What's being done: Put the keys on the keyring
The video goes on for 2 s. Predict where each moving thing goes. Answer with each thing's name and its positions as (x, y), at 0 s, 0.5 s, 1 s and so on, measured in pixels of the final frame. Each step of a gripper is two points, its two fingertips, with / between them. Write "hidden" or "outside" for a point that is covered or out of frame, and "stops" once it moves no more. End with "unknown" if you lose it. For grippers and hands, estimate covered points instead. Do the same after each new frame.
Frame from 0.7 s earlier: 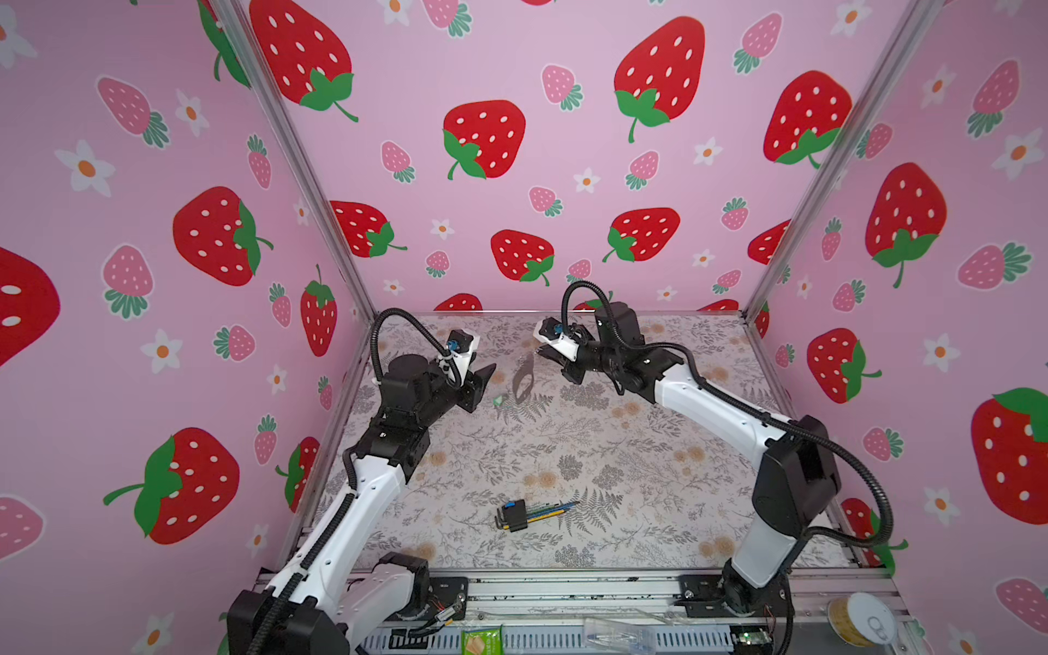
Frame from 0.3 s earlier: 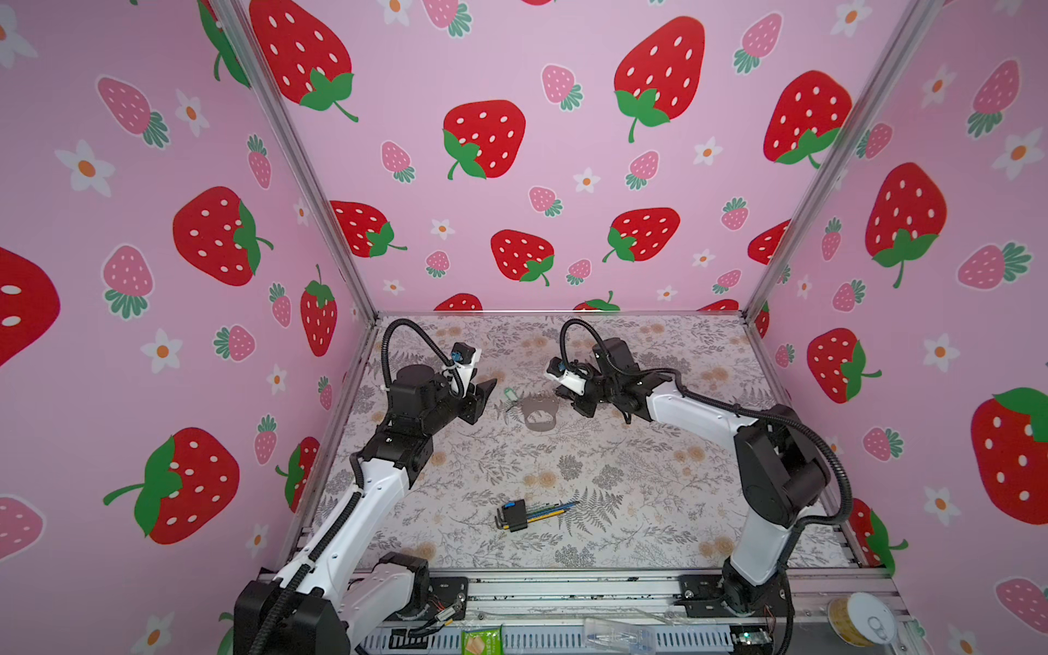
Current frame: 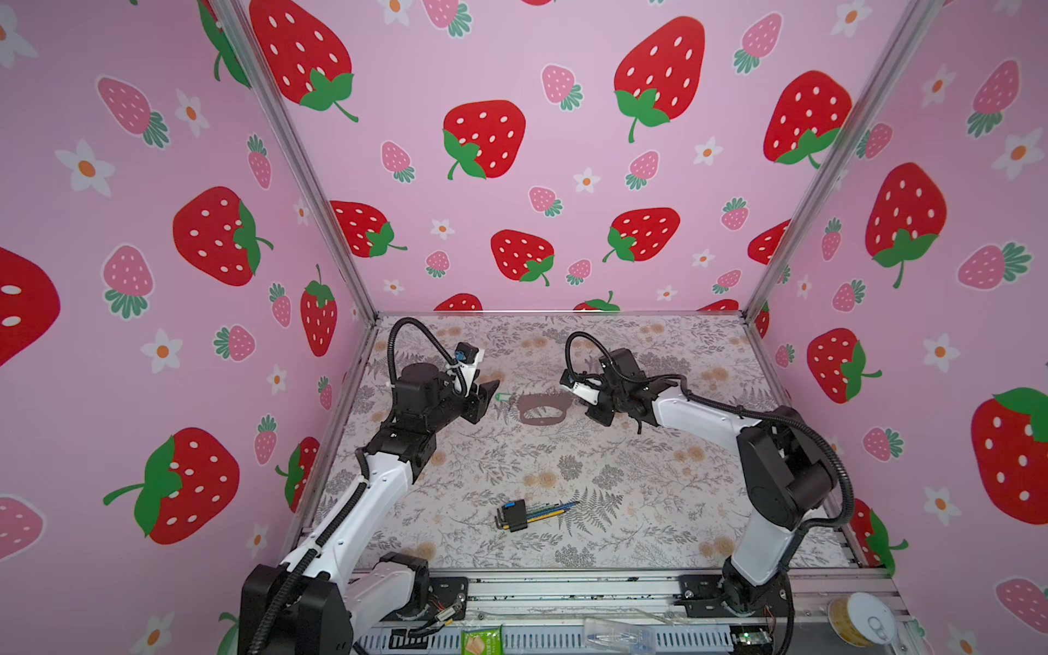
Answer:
large metal keyring with keys: (542, 406) (560, 415) stops
robot's left gripper: (480, 373)/(497, 382) (479, 380)/(496, 390) (462, 385)/(483, 394) (429, 415)/(453, 416) (418, 401)/(455, 399)
robot's right gripper: (581, 402)/(582, 401) (610, 418)/(611, 416) (635, 413)/(646, 396) (681, 412)/(720, 406) (680, 402)/(720, 396)

